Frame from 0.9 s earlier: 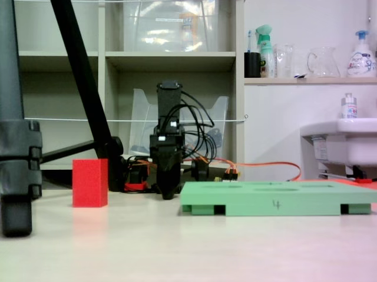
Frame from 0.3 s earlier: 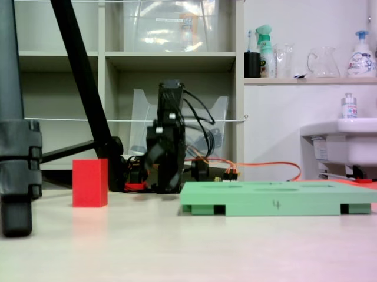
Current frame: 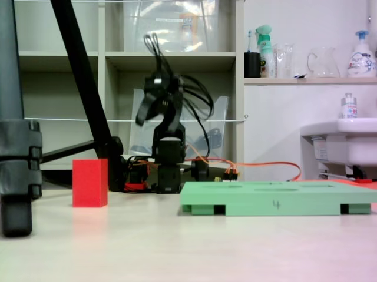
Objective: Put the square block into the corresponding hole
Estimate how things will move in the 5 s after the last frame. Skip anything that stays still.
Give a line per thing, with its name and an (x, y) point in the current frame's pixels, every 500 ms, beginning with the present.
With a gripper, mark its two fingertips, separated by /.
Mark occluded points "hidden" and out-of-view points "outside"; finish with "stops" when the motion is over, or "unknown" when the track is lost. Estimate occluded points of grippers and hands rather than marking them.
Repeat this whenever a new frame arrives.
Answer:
red square block: (90, 183) (90, 183) (90, 183) (90, 183) (90, 183) (106, 167) (156, 139) (262, 121) (310, 141) (312, 157) (315, 170)
black robot gripper: (138, 123)/(147, 119) (84, 106)/(121, 118) (69, 135)/(114, 147) (66, 149)/(115, 162) (65, 171)/(114, 183) (86, 164)/(127, 171) (140, 139)/(175, 140) (245, 127)/(279, 118) (292, 148)/(326, 137) (293, 163)/(328, 155) (297, 177)/(332, 169)

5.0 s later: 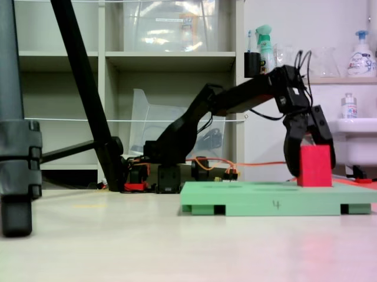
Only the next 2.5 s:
red square block: (315, 170) (318, 180) stops
black robot gripper: (297, 177)/(332, 169) (297, 185)/(335, 178) (258, 153)/(282, 148) (219, 121)/(230, 118) (191, 136)/(196, 135) (171, 183)/(175, 183)

